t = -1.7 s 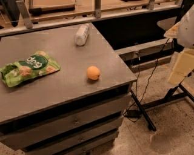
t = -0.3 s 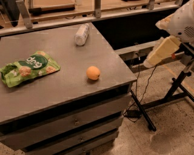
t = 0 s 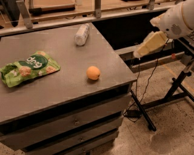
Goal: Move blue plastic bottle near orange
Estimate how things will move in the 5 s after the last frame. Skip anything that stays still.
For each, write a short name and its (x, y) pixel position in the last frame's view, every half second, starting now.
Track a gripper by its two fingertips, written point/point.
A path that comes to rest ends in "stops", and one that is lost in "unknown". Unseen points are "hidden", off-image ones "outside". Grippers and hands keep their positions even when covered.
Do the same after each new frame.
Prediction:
robot gripper: (136, 55)/(151, 21) (124, 48)/(142, 21) (113, 42)/(133, 19) (111, 41)/(132, 18) (104, 40)/(125, 17) (94, 38)/(115, 18) (85, 39)/(107, 21) (77, 41)/(100, 24) (75, 39)/(93, 26) (74, 38)/(88, 28) (72, 41)/(90, 27)

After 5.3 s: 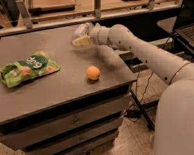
clear plastic bottle with blue label: (81, 33) (81, 33) (81, 33) (81, 33) (81, 33) (81, 33) (80, 32) (82, 31) (89, 31) (96, 32) (102, 36)
robot gripper: (74, 43)/(97, 25) (72, 41)/(96, 24) (66, 40)/(91, 25) (64, 40)/(90, 26) (63, 39)/(89, 27) (64, 38)/(88, 28) (72, 36)/(85, 31) (75, 34)/(86, 31) (82, 33)/(93, 30) (91, 35)/(101, 30) (100, 39)/(108, 32)

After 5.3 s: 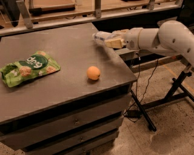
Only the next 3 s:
clear plastic bottle with blue label: (107, 39) (107, 46) (106, 54) (105, 57) (103, 59) (99, 61) (99, 63)
robot gripper: (106, 43)/(113, 34) (109, 50)/(115, 39) (112, 58)/(116, 46) (113, 62)/(116, 50) (112, 64)/(115, 52) (109, 67)/(111, 53) (110, 73)/(115, 49)

